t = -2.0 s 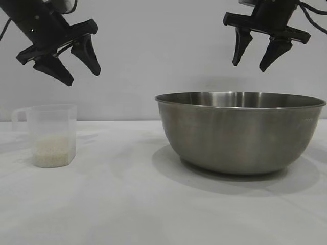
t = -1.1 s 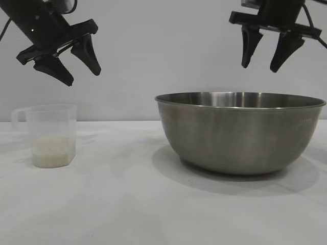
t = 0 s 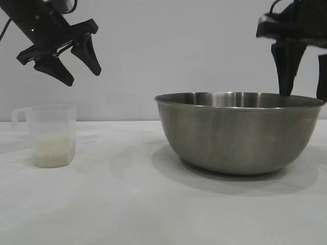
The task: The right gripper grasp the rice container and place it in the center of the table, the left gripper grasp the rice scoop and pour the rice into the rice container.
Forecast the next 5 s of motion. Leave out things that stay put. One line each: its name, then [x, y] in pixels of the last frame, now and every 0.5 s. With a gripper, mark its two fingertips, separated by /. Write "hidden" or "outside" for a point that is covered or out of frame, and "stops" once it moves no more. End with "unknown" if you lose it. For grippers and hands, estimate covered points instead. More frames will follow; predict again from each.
stainless steel bowl: [240, 131] [218, 132] [195, 133] [176, 136] stops
left gripper: [71, 85]/[99, 75] [71, 85]/[99, 75] [71, 85]/[99, 75] [71, 85]/[99, 75] [71, 86]/[99, 75] [72, 86]/[99, 75] [71, 87]/[98, 77] [71, 87]/[98, 77] [71, 87]/[98, 77] [65, 81]/[93, 73] [50, 54]/[80, 45]
right gripper: [285, 98]/[322, 104] [275, 112]/[296, 117] [264, 126]/[271, 130] [246, 113]/[259, 115] [243, 77]/[273, 78] [276, 34]/[316, 32] outside outside outside outside outside

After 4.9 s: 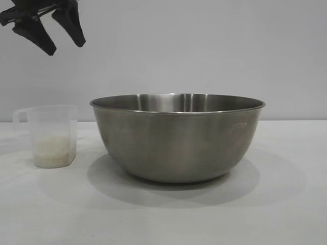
left gripper: [53, 55]/[82, 46] [35, 54]/[69, 39] outside outside outside outside outside [0, 122]/[1, 105] [1, 116]/[0, 99] [4, 120]/[1, 97] [17, 121]/[12, 100]

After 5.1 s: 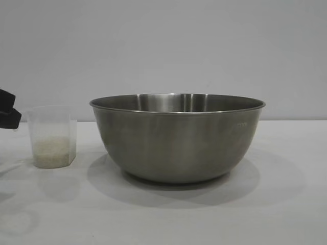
clear plastic measuring cup: [51, 135] [51, 135] [62, 135] [69, 134] [88, 57] [116, 35] [133, 32] [148, 31] [154, 37] [156, 41] [156, 44]
left gripper: [19, 121]/[14, 100] [26, 125]/[24, 107] [46, 115]/[45, 111] [59, 113]/[58, 111] [75, 47]/[79, 36] [108, 24]/[116, 9] [141, 11]/[143, 4] [169, 1]/[168, 0] [178, 8]/[180, 3] [182, 13]/[187, 6] [183, 20]/[187, 13]

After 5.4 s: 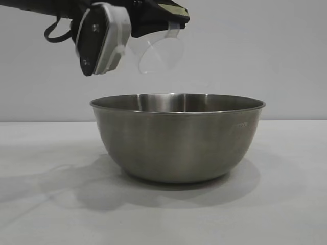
clear plastic measuring cup: [156, 47] [151, 32] [117, 42] [69, 77] [58, 119] [62, 131] [63, 133] stops
left gripper: [184, 25]/[188, 18] [163, 4]/[170, 5] [119, 35]/[117, 31] [77, 65]/[75, 62] [66, 108]/[63, 104] [61, 130]/[45, 112] [41, 120]/[26, 94] [14, 97]/[7, 67] [12, 98]/[2, 34] outside outside

